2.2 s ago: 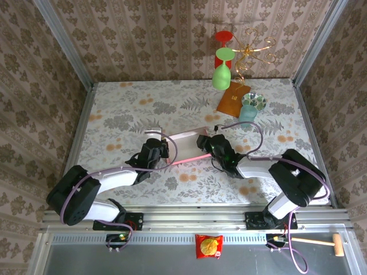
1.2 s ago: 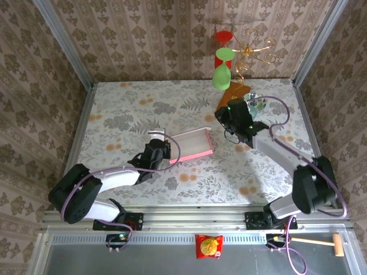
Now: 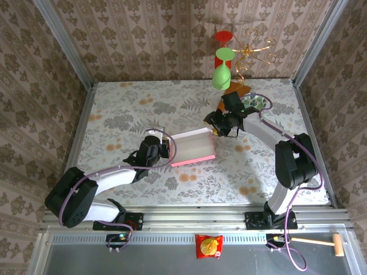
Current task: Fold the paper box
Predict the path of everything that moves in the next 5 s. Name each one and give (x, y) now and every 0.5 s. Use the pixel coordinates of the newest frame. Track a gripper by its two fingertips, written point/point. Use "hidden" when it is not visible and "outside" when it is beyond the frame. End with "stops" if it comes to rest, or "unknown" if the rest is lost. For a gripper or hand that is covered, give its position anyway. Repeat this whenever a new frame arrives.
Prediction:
pink paper box: (192, 147) (192, 149) (191, 151) (190, 154) (190, 157) (190, 158) (188, 157) (187, 158) (188, 158) (191, 159) (192, 160)
robot's left gripper: (166, 140)/(167, 140) (167, 139)/(167, 139) (167, 139)/(167, 139) (169, 141)/(169, 141) (170, 146)/(171, 146) (164, 156)/(175, 157) (157, 166)/(165, 165) (149, 152)/(156, 146) (164, 160)/(170, 157) (169, 160)/(172, 159) (170, 161)/(174, 160)
robot's right gripper: (206, 123)/(212, 130) (206, 125)/(211, 132) (207, 130)/(211, 135) (210, 139)/(212, 142) (211, 145)/(213, 147) (212, 147)/(214, 148) (211, 147)/(212, 148) (209, 149)/(210, 150) (209, 149)/(210, 150) (211, 148)/(217, 151) (212, 161)/(219, 165)

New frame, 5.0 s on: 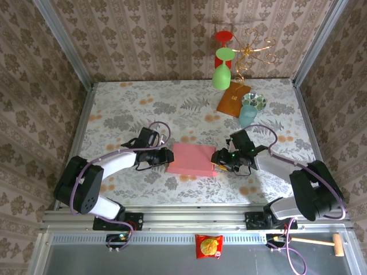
pink paper box: (192, 160) (193, 160) (193, 159) (193, 158) (192, 159) (191, 160) (192, 159) (191, 157) (189, 156) (188, 155) (188, 153)
robot's left gripper: (170, 161)/(174, 160) (171, 161)/(174, 160) (173, 159)/(174, 159) (172, 159)/(172, 159) (163, 159)/(170, 157) (165, 162)/(170, 160) (170, 160)/(171, 159) (169, 160)/(170, 159) (167, 158)/(168, 157) stops
robot's right gripper: (212, 161)/(219, 165) (211, 163)/(214, 164) (211, 159)/(215, 162) (211, 152)/(220, 157) (211, 154)/(218, 159) (211, 155)/(217, 159) (209, 158)/(216, 163) (206, 156)/(213, 162) (203, 155)/(210, 161) (202, 154)/(211, 160) (201, 150)/(209, 157)

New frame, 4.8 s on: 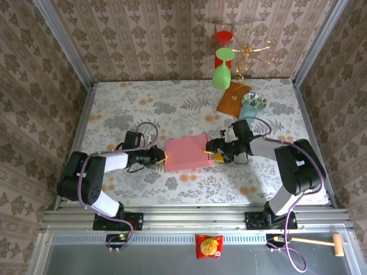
pink paper box: (188, 153) (188, 153) (186, 143) (184, 142) (184, 141) (184, 142) (177, 150) (172, 156) stops
robot's left gripper: (165, 158)/(166, 157) (165, 158)/(166, 157) (146, 141)/(154, 132) (154, 150)/(158, 137) (166, 151)/(166, 138) (169, 144)/(169, 139) (160, 149)/(159, 144) (150, 164)/(150, 159) stops
robot's right gripper: (204, 151)/(212, 158) (195, 151)/(201, 156) (196, 141)/(198, 146) (196, 137)/(198, 143) (196, 138)/(197, 144) (199, 137)/(200, 144) (209, 126)/(213, 139) (206, 142)/(212, 140) (198, 150)/(203, 146) (195, 148)/(200, 145) (194, 146)/(197, 144)

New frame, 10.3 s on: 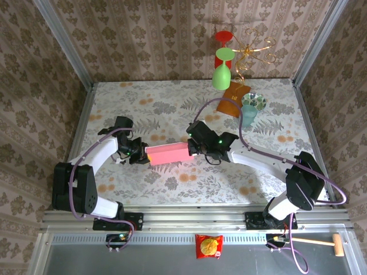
robot's left gripper: (150, 159)/(150, 155) (149, 161)/(148, 150) (129, 140)/(131, 130) (138, 134)/(141, 131) (142, 147)/(146, 138) (148, 150)/(150, 141) (148, 151)/(150, 143) (143, 138)/(145, 131) (147, 140)/(150, 135) stops

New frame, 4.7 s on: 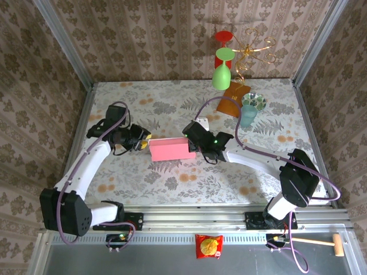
robot's left gripper: (147, 142)/(150, 137) (149, 141)/(151, 137) (149, 143)/(150, 141) (146, 147)/(148, 144) (144, 153)/(147, 148) (142, 151)/(147, 141) (148, 150)/(151, 139) (149, 149)/(150, 141) stops

